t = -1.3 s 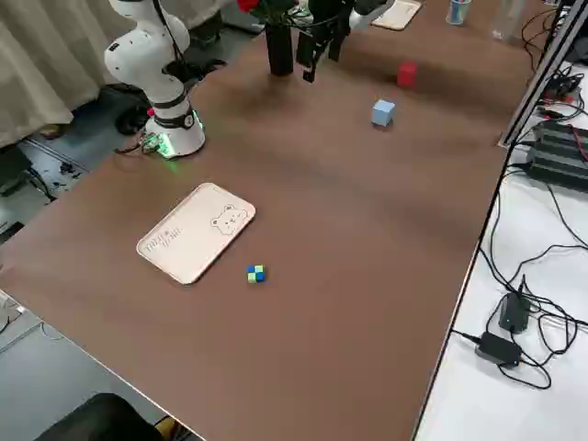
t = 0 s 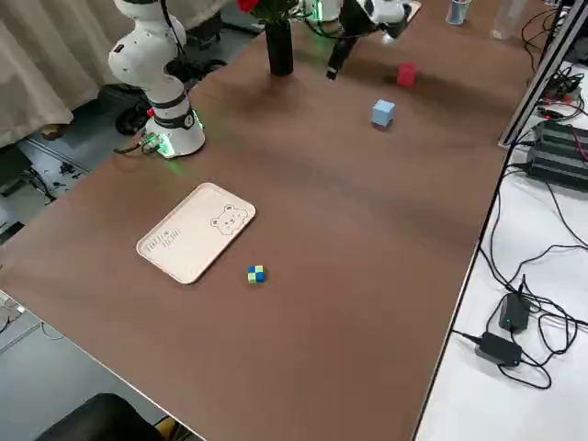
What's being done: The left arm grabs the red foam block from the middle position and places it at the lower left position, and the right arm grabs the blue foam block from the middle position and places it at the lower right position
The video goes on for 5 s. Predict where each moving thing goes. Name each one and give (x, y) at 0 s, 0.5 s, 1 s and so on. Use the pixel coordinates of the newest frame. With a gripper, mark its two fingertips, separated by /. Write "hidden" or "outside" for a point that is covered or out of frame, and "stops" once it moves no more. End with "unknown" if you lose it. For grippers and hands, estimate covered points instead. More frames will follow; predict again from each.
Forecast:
blue foam block: (383, 113) (383, 113) (383, 113) (383, 113) (383, 113) (383, 113) (385, 115) (387, 119) (390, 122) (383, 127) (348, 165)
red foam block: (406, 74) (406, 74) (406, 74) (407, 74) (407, 74) (424, 44) hidden hidden hidden hidden hidden
robot's left gripper: outside (427, 47)/(428, 36) (417, 66)/(419, 54) (413, 73)/(414, 61) (403, 77)/(404, 69) (419, 54)/(419, 46) (435, 17)/(435, 8) (421, 1)/outside outside (406, 0)/outside (401, 4)/outside
robot's right gripper: (330, 77)/(343, 57) (369, 80)/(382, 62) (379, 86)/(393, 71) (380, 101)/(392, 86) (381, 106)/(391, 91) (378, 111)/(388, 97) (377, 114)/(386, 101) (380, 114)/(386, 106) (387, 119)/(394, 114) (381, 117)/(389, 110) (354, 156)/(362, 147)

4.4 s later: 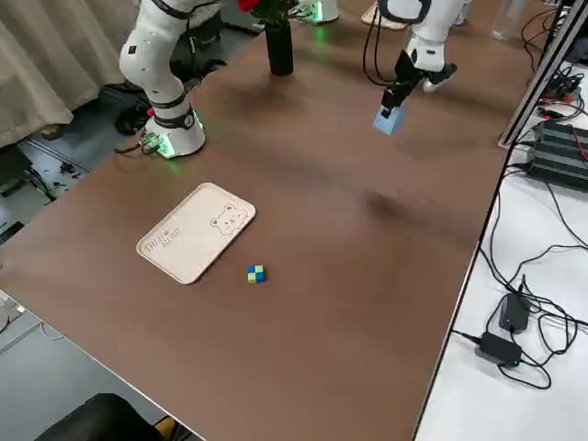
blue foam block: (390, 119) (355, 158) (320, 196) (286, 234) (242, 245) (217, 242) (201, 237) (194, 233) stops
robot's left gripper: outside (401, 3)/outside (405, 1)/outside outside outside outside outside outside stops
robot's right gripper: (385, 115)/(393, 109) (359, 147)/(367, 139) (326, 193)/(336, 182) (278, 233)/(290, 218) (231, 249)/(242, 235) (213, 231)/(224, 217) (194, 234)/(204, 220) (186, 238)/(199, 217) (194, 237)/(207, 207) (244, 197)/(253, 165) (307, 138)/(321, 113)

